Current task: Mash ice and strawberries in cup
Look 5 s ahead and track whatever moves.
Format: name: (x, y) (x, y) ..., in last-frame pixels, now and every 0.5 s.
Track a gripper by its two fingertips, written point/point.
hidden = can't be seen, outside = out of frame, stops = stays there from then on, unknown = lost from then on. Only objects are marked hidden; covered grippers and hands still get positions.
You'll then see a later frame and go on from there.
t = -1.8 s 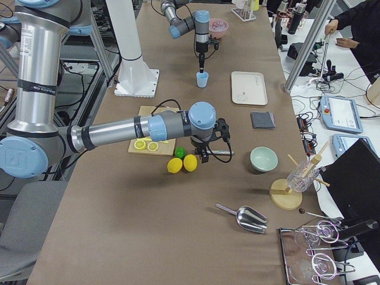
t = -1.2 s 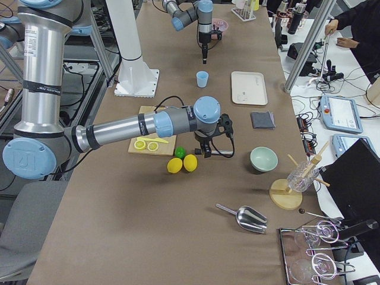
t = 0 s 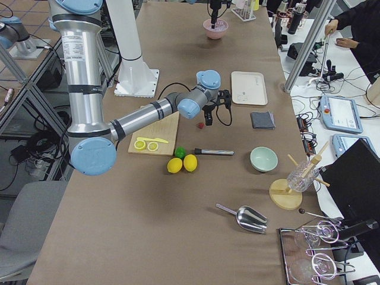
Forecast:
small red strawberry: (201, 125) (201, 125) (201, 125) (201, 125) (201, 125) (201, 125) (201, 125) (201, 113) (201, 95) (201, 81) (199, 77)
robot's left gripper: (214, 27)/(212, 33) (214, 20)/(212, 26) (214, 19)/(212, 25) (213, 18)/(211, 24) (214, 11)/(211, 17) (214, 3)/(211, 9) outside/(212, 4) outside/(212, 3) outside stops
robot's right gripper: (205, 110)/(208, 125) (203, 109)/(204, 122) (200, 114)/(202, 127) (199, 118)/(201, 129) (199, 120)/(201, 129) (199, 121)/(201, 129) (200, 124)/(200, 128) (201, 113)/(202, 118) (203, 93)/(204, 97) (199, 78)/(200, 82) (195, 73)/(196, 77)

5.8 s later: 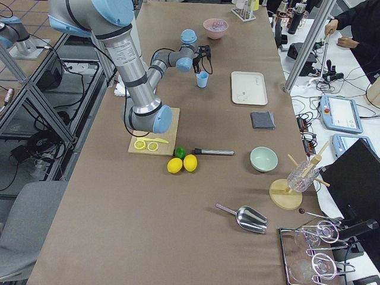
robot's right gripper: (198, 70)/(198, 74) (201, 70)/(202, 74) (203, 66)/(204, 77) (211, 72)/(211, 84) (218, 99)/(219, 111) (223, 123)/(223, 136) (226, 135)/(226, 149) (227, 142)/(227, 156) (225, 145)/(224, 157) (223, 148)/(223, 157) (223, 150)/(223, 157)

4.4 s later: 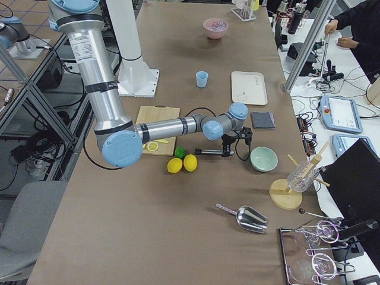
steel muddler with black tip: (214, 152) (214, 152) (215, 151) (217, 145) (218, 135) (217, 110) (217, 85) (216, 67) (214, 59) (213, 54) (214, 56)
robot's right gripper: (223, 146)/(223, 157) (223, 150)/(223, 157) (222, 151)/(222, 156) (224, 148)/(224, 152) (228, 128)/(228, 132) (226, 101)/(226, 106) (225, 79)/(225, 83) (222, 62)/(223, 65) (221, 52)/(222, 56) (218, 47)/(219, 51) (218, 49)/(221, 53)

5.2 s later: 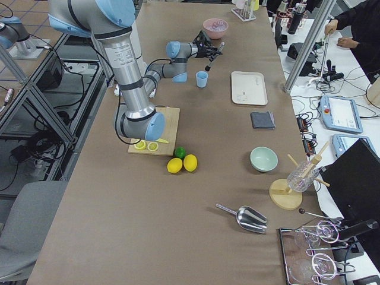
steel muddler with black tip: (215, 56) (212, 58) (211, 61) (210, 64) (209, 65) (209, 64) (210, 60) (210, 60) (209, 63) (210, 66) (216, 68)
robot's right gripper: (218, 51)/(220, 54) (214, 53)/(216, 56) (214, 55)/(216, 58) (212, 59)/(214, 62) (212, 60)/(214, 63) (212, 59)/(214, 62) (213, 53)/(215, 56) (213, 55)/(215, 58) (213, 60)/(215, 63) (212, 60)/(214, 63) (213, 55)/(215, 58)

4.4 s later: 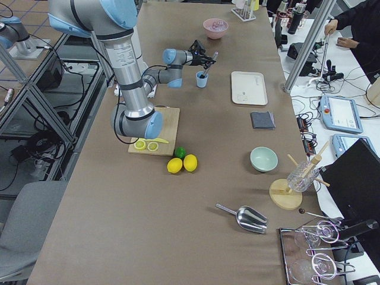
steel muddler with black tip: (209, 66) (214, 68) (220, 70) (222, 79) (216, 108) (210, 137) (213, 144) (215, 151) (215, 153) stops
robot's right gripper: (212, 60)/(214, 63) (213, 57)/(215, 60) (219, 51)/(222, 54) (231, 77)/(233, 80) (228, 113)/(229, 117) (217, 136)/(218, 140) (220, 143)/(221, 147) (223, 150)/(223, 155) (223, 153)/(223, 158) (228, 148)/(229, 162) (237, 150)/(238, 167)

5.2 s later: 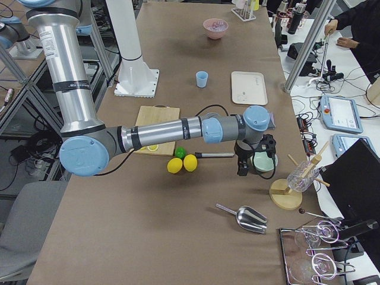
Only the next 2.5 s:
robot's right gripper: (238, 154)/(239, 173) (226, 174)/(229, 196) (209, 188)/(210, 211) (203, 189)/(205, 212) stops

